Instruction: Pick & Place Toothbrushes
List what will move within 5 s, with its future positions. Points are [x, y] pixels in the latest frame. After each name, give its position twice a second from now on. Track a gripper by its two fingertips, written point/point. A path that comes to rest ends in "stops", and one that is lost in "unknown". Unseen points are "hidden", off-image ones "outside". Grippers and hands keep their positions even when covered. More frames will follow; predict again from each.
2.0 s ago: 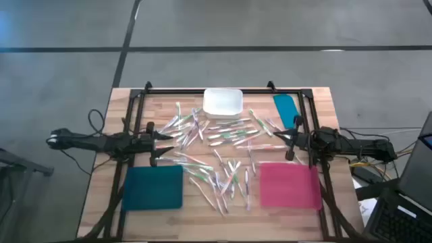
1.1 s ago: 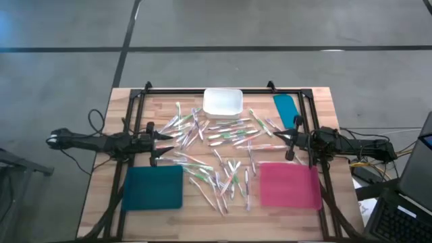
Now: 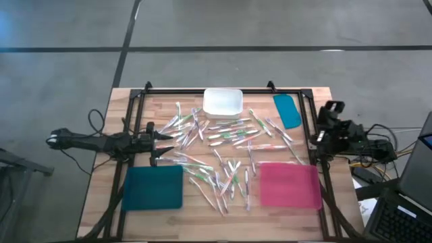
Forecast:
robot's right gripper: [322, 106]/[322, 106] [316, 93]/[316, 92] [287, 94]/[287, 94] [278, 92]/[279, 92] [279, 102]/[282, 98] [279, 115]/[283, 109] [278, 123]/[281, 119] [276, 127]/[279, 124] [276, 134]/[280, 130] [277, 130]/[278, 129] [277, 129]/[277, 129]

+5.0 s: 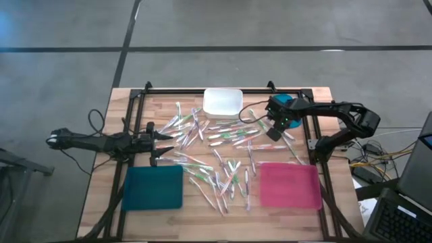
purple wrapped toothbrush: [281, 129] [273, 119] [256, 97] [236, 95] [226, 96] [224, 100] [223, 104] [222, 106] stops
robot's right gripper: [277, 129]/[277, 129] [270, 118]/[270, 118] [253, 96]/[253, 96] [232, 94]/[233, 94] [222, 96]/[222, 96] [223, 100]/[223, 100] [223, 105]/[223, 105] [223, 106]/[223, 106] [223, 107]/[224, 106] [224, 106]/[226, 101] [236, 110]/[238, 105]

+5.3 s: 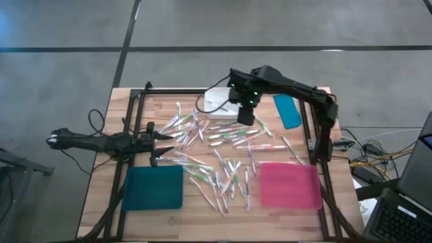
green wrapped toothbrush: [261, 122] [261, 122] [261, 122] [261, 122] [261, 122] [261, 122] [261, 122] [261, 120] [262, 112] [263, 109] [262, 119]
robot's right gripper: [243, 115]/[244, 111] [254, 121]/[254, 119] [261, 122]/[261, 120] [260, 119]/[262, 114] [259, 125]/[262, 119] [260, 127]/[262, 123] [262, 128]/[263, 127] [262, 125]/[262, 124] [263, 116]/[263, 116] [268, 110]/[268, 109] [264, 129]/[264, 128]

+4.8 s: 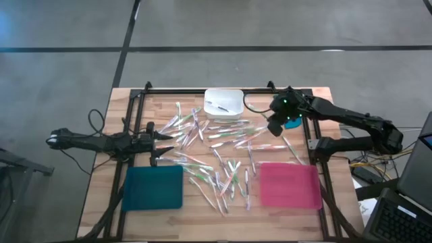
green wrapped toothbrush: [263, 115] [261, 124] [260, 125] [259, 128] [259, 130] [259, 131] [260, 128] [263, 124] [268, 128] [274, 146] [280, 162]
robot's right gripper: [267, 119]/[267, 119] [262, 128]/[262, 127] [261, 129]/[262, 127] [261, 129]/[263, 126] [258, 136]/[261, 131] [259, 135]/[260, 134] [258, 132]/[259, 131] [260, 124]/[260, 124] [270, 130]/[269, 129] [273, 152]/[273, 151] [287, 170]/[287, 169]

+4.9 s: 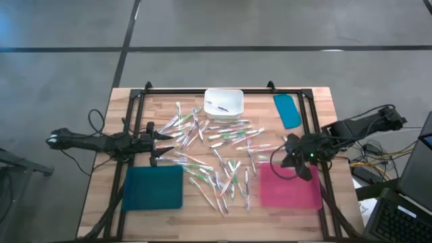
green wrapped toothbrush: [278, 161] [286, 169] [289, 171] [287, 177] stops
robot's right gripper: [282, 167]/[282, 167] [294, 173]/[294, 172] [294, 174]/[294, 173] [292, 182]/[292, 181] [291, 185]/[291, 180] [293, 190]/[294, 183] [285, 175]/[285, 170] [287, 147]/[287, 144] [284, 135]/[284, 135] [299, 129]/[299, 128] [308, 125]/[308, 125]

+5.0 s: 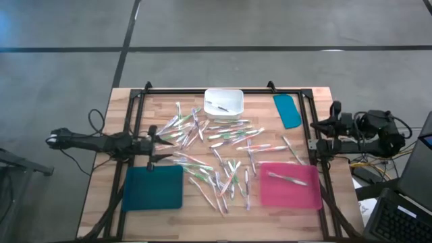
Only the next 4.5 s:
robot's left gripper: [175, 147]/[174, 156] [171, 137]/[171, 147] [174, 135]/[172, 145] [194, 140]/[194, 150] [224, 148]/[225, 158] [234, 158]/[236, 167] [230, 168]/[235, 176] [228, 173]/[233, 180] [227, 174]/[231, 181] [229, 177]/[230, 178]

